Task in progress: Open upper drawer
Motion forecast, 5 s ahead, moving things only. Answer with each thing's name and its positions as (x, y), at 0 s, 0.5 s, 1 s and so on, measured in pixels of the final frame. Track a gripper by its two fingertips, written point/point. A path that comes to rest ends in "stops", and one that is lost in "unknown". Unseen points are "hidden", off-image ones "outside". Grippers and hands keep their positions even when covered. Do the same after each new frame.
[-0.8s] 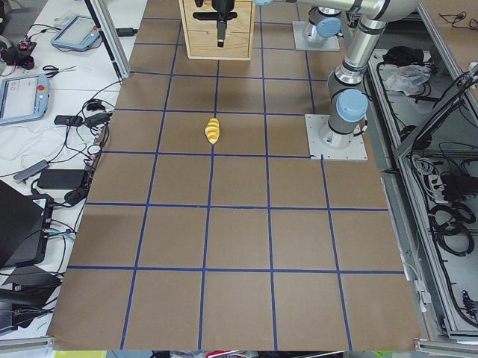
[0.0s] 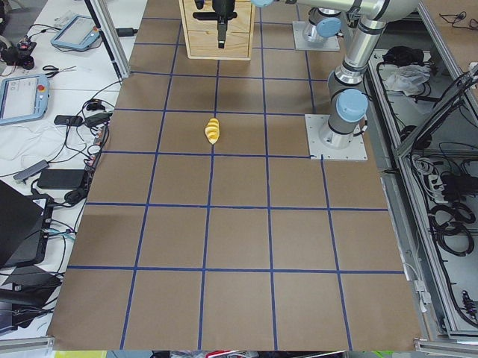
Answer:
black robot gripper: (221, 48)/(221, 46) (220, 49)/(220, 46) (219, 50)/(219, 47) (218, 48)/(218, 46) (216, 43)/(216, 40) (215, 38)/(215, 35) (214, 34)/(214, 32) (213, 35)/(213, 33) (213, 36)/(213, 34) stops

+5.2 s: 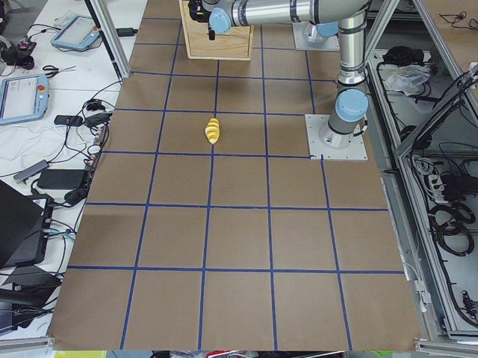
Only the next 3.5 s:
upper wooden drawer: (217, 13) (217, 15) (217, 17) (217, 21) (217, 25) (217, 29) stops
black robot gripper: (211, 40)/(211, 38) (210, 43)/(210, 41) (209, 46)/(209, 44) (208, 51)/(208, 48) (206, 55)/(206, 53) (204, 60)/(204, 57) (209, 60)/(209, 58) (213, 61)/(213, 58)

